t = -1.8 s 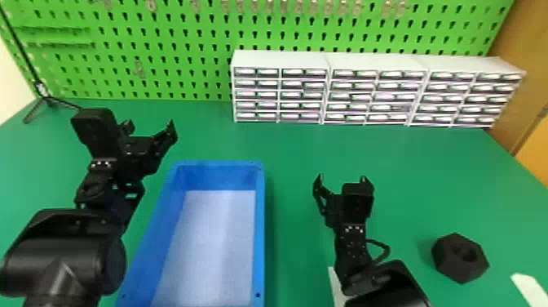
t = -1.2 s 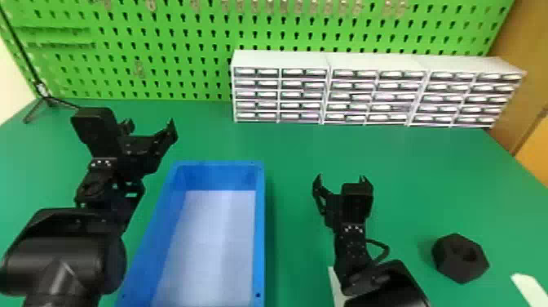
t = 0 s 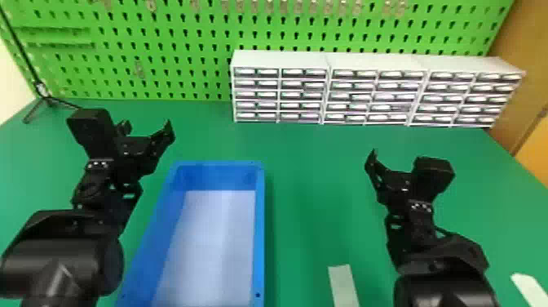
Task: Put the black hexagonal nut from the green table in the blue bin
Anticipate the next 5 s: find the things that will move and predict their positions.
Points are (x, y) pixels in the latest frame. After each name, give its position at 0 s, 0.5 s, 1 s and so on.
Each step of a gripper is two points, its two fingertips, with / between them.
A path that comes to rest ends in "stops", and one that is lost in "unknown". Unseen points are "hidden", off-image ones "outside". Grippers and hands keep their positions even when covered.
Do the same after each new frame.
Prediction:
robot's left gripper: (129, 122)/(167, 121) (129, 120)/(167, 120) (128, 121)/(167, 121) (125, 122)/(163, 122) (122, 124)/(160, 123) (121, 126)/(160, 125) (117, 128)/(156, 127) stops
robot's right gripper: (376, 150)/(415, 156) (375, 148)/(414, 154) (397, 149)/(437, 153) (470, 161)/(515, 167) (488, 177)/(532, 177) (486, 194)/(526, 188) (489, 220)/(521, 205) (494, 247)/(519, 226) (499, 256)/(524, 234) (494, 255)/(519, 233) (485, 250)/(508, 227)

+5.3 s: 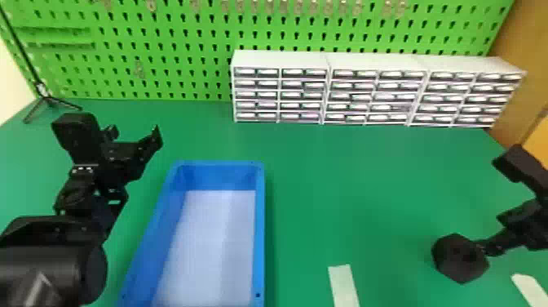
black hexagonal nut: (460, 258) (460, 258) (460, 258) (458, 259) (456, 259) (455, 256) (447, 240) (430, 204) (393, 176) (326, 161) (260, 151)
robot's right gripper: (474, 246)/(496, 224) (468, 252)/(489, 231) (464, 251)/(485, 230) (453, 251)/(474, 231) (448, 251)/(462, 238) (451, 253)/(456, 248) (453, 240)/(458, 236) (440, 195)/(445, 190) (394, 165)/(399, 161) (328, 142)/(332, 137) (254, 145)/(258, 140)

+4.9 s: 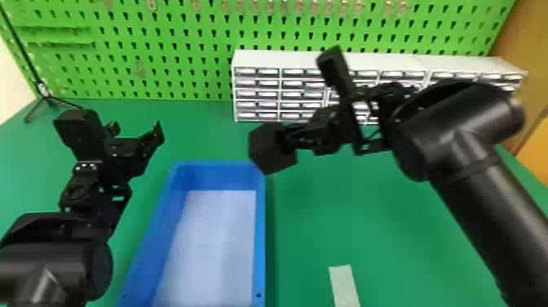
black hexagonal nut: (272, 148) (226, 170) (203, 205) (199, 222) (197, 226) stops
robot's right gripper: (268, 143)/(272, 138) (218, 160)/(223, 154) (196, 199)/(200, 191) (196, 216)/(200, 208) (198, 221)/(207, 200) (204, 220)/(215, 192) (207, 213)/(218, 186) (236, 167)/(251, 147) (289, 139)/(308, 127) (332, 130)/(354, 125) (348, 139)/(374, 137)

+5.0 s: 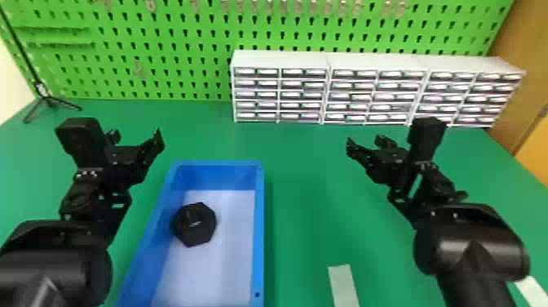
robot's left gripper: (118, 131)/(156, 130) (124, 132)/(162, 131) (130, 133)/(168, 133) stops
robot's right gripper: (348, 139)/(374, 137) (364, 143)/(391, 144) (370, 147)/(398, 149) (366, 150)/(395, 151) stops

